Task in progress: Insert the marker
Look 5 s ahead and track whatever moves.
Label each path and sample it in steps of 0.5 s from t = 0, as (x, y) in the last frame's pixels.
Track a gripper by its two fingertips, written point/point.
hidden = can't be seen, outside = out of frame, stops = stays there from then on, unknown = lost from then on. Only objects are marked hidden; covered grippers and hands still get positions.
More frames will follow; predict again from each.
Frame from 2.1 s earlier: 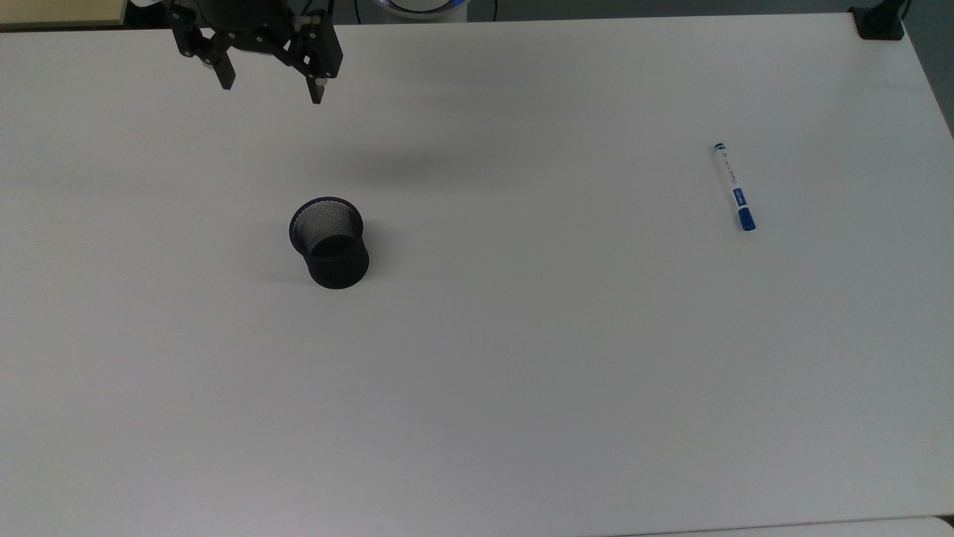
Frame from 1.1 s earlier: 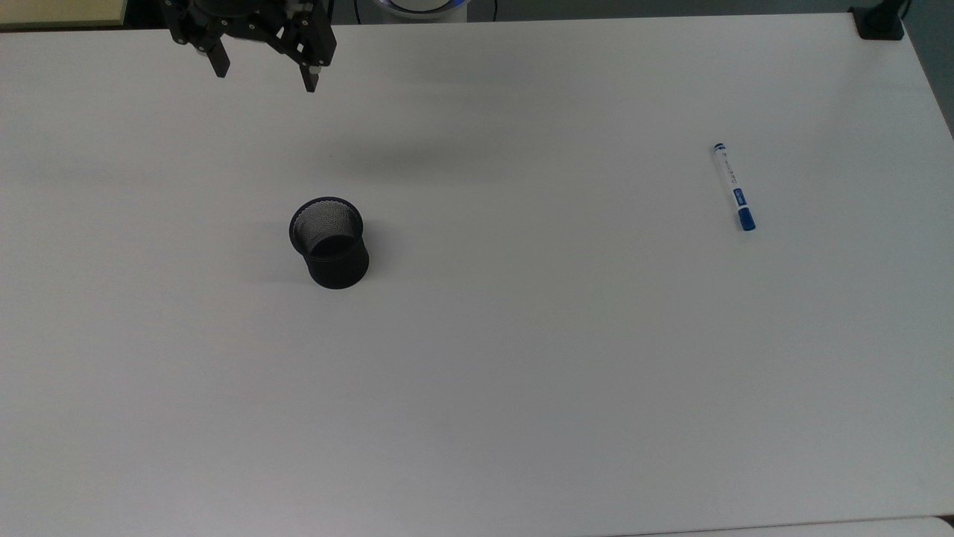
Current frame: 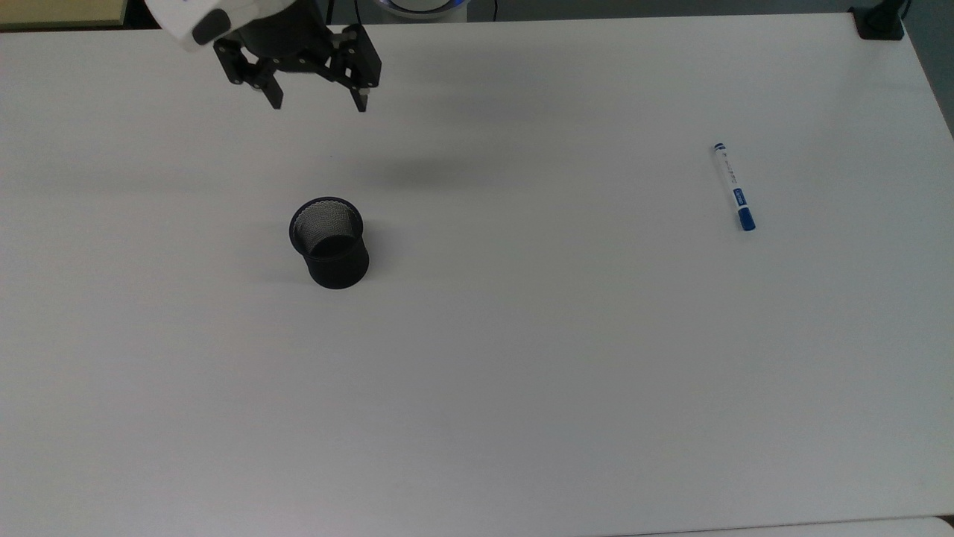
blue and white marker: (735, 186) (735, 186) (735, 186) (735, 186) (735, 186) (735, 186) (734, 187) (725, 188) (704, 190) (672, 191) (652, 192)
gripper: (285, 105)/(362, 107) (456, 116)/(534, 105) (631, 154)/(701, 146) (695, 174)/(760, 169) (704, 196)/(764, 192) (706, 199)/(759, 195) (725, 202)/(744, 200) (727, 202)/(742, 201) (728, 207)/(740, 207) (700, 214)/(726, 214) (661, 234)/(687, 236)

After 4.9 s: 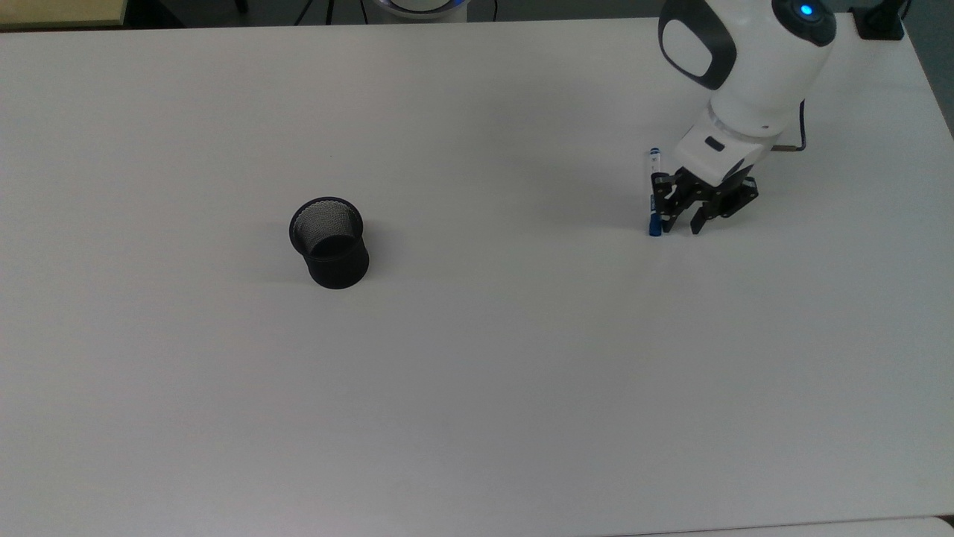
blue and white marker: (654, 192) (646, 191) (650, 191) (651, 192) (647, 191) (647, 191) (646, 192) (612, 198) (531, 202) (433, 195) (347, 209)
gripper: (670, 229)/(696, 231) (652, 239)/(678, 240) (651, 221)/(681, 223) (637, 208)/(671, 216) (628, 215)/(655, 222) (635, 218)/(647, 221) (644, 219)/(656, 223) (596, 230)/(610, 234) (514, 232)/(529, 236) (407, 218)/(422, 224) (314, 229)/(329, 235)

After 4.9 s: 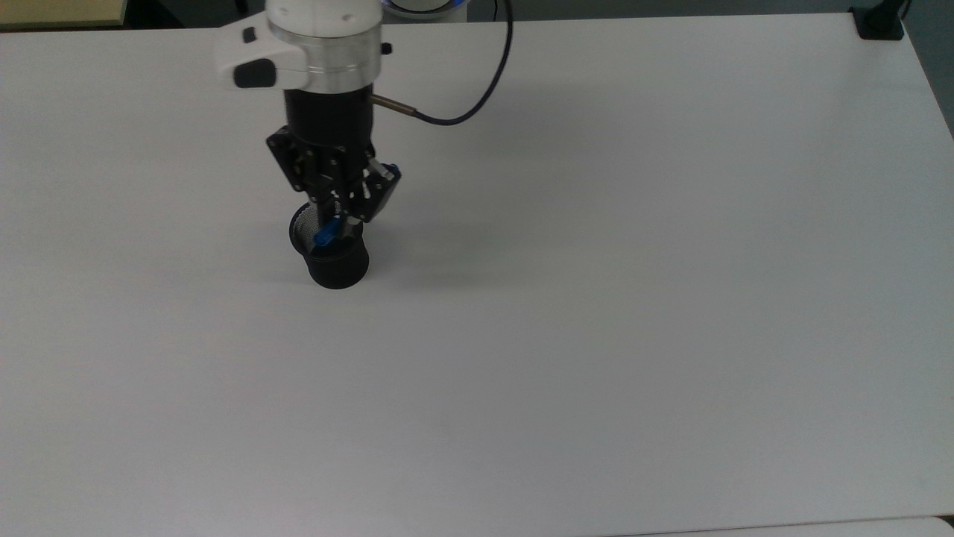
blue and white marker: (356, 207) (296, 220) (292, 230) (293, 237) (303, 242) (309, 245) (322, 244) stops
gripper: (329, 228)/(344, 234) (265, 244)/(279, 250) (262, 252)/(276, 258) (265, 262)/(279, 267) (274, 269)/(288, 273) (282, 270)/(296, 274) (282, 257)/(335, 275) (313, 182)/(379, 205) (339, 111)/(413, 125) (287, 50)/(366, 57) (244, 38)/(325, 47)

